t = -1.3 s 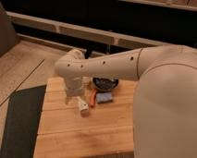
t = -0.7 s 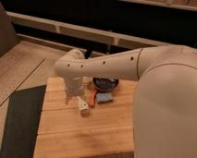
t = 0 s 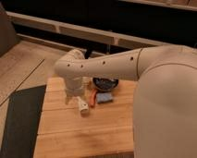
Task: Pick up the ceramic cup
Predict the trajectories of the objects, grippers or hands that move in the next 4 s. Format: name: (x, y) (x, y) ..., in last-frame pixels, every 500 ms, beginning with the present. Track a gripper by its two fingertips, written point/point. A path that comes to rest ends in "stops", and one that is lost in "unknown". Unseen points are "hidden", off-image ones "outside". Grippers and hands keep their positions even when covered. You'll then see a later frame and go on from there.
robot's right gripper: (68, 104)/(87, 102) (68, 104)/(87, 102) (68, 99)/(87, 96) (72, 81)/(91, 77) (75, 80)/(93, 76) (84, 65)/(101, 61) (82, 67)/(97, 65) (84, 71)/(99, 69) (84, 73)/(98, 72)

